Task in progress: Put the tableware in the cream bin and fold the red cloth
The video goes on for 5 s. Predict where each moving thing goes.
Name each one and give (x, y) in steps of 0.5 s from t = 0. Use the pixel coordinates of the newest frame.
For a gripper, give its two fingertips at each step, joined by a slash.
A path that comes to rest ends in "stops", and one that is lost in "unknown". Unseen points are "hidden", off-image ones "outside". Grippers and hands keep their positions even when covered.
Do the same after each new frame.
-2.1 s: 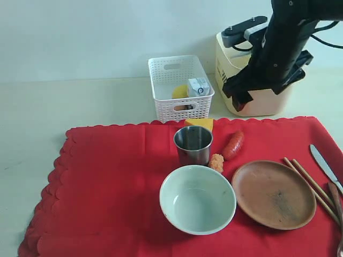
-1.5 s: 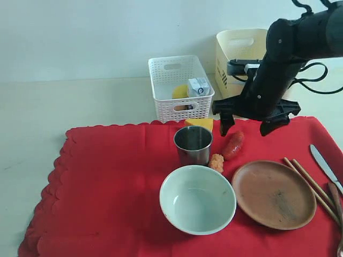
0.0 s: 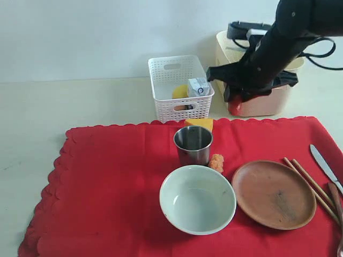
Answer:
red sausage: (235, 100) (209, 85) (183, 70) (167, 66) (166, 79) (165, 93) (165, 95) stops
robot's right gripper: (224, 103)/(240, 104) (195, 52)/(209, 50) (171, 53)/(183, 50) (159, 74)/(169, 71) (157, 79)/(175, 74) (167, 54)/(186, 49) (188, 55)/(207, 49) (207, 78)/(225, 70) (211, 102)/(228, 94) (206, 111)/(224, 103) (197, 120)/(214, 108)

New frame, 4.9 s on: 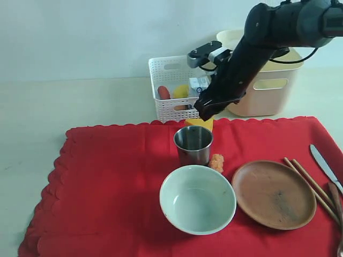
yellow cheese wedge: (200, 125) (200, 125) (199, 125) (197, 125) (197, 119) (195, 97) (188, 62) (175, 63) (167, 74) (166, 91) (163, 96)
steel cup: (193, 147) (193, 147) (192, 147) (190, 147) (187, 148) stops
robot's right gripper: (201, 118)/(217, 108) (195, 129)/(212, 114) (193, 129)/(207, 111) (196, 136)/(207, 122) (197, 132)/(208, 118) (194, 109)/(208, 96) (186, 63)/(203, 50) (172, 55)/(189, 45) (164, 77)/(179, 68) (167, 79)/(189, 69) (176, 74)/(200, 64)

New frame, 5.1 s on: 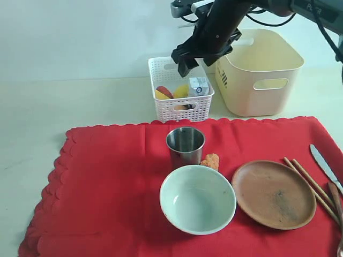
robot's right gripper: (179, 74)/(204, 65) (187, 62)/(212, 54) (197, 62)/(224, 53) (210, 67)/(240, 57) (214, 87)/(241, 75) (222, 107)/(248, 95) (229, 110)/(256, 101) (229, 109)/(256, 101) (225, 126)/(251, 117) (227, 139)/(253, 129) (225, 143)/(250, 133)

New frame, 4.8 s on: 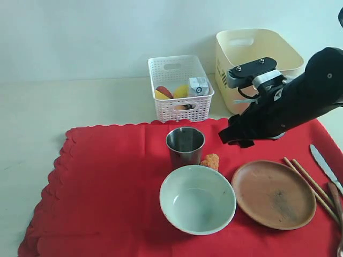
orange fried nugget: (211, 163) (211, 163) (211, 163) (209, 165) (210, 164) (215, 166) (217, 148) (204, 118) (192, 87) (179, 57) (169, 67)
robot's right gripper: (226, 141)/(252, 131) (223, 151)/(248, 142) (215, 155)/(238, 147) (200, 173)/(222, 165) (201, 172)/(218, 166) (205, 169)/(222, 163) (209, 144)/(227, 137) (216, 106)/(236, 100) (207, 61)/(228, 56) (175, 53)/(192, 48) (165, 62)/(180, 58)

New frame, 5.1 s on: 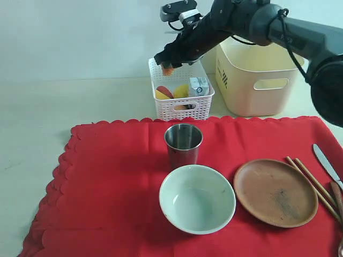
orange fried nugget: (167, 69) (172, 82) (182, 84) (181, 84) (181, 84) (181, 84) (181, 84) (181, 84) (181, 84) (181, 84) hidden
steel cup: (183, 146) (183, 146) (183, 146) (183, 146) (183, 146) (183, 146) (183, 146) (183, 146) (186, 146) (191, 145) (194, 98)
robot's right gripper: (163, 64)/(178, 59) (165, 79)/(180, 73) (165, 70)/(186, 61) (177, 49)/(201, 42) (205, 50)/(232, 40) (241, 75)/(272, 62) (221, 115)/(250, 107) (199, 131)/(226, 125) (191, 148)/(212, 143) (201, 140)/(202, 139) (205, 94)/(206, 94)

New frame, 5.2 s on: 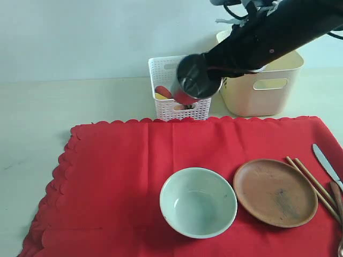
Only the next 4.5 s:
steel cup: (196, 79) (225, 24) (249, 29) (248, 50) (249, 68) (253, 83) (254, 89) (254, 90) (254, 90) hidden
robot's right gripper: (209, 76)/(211, 75) (240, 21)/(241, 21) (260, 28)/(262, 28) (258, 48)/(259, 48) (254, 66)/(256, 66) (246, 65)/(264, 61) (254, 47)/(273, 44) (261, 43)/(281, 41) (258, 66)/(279, 66) (224, 110)/(242, 105)

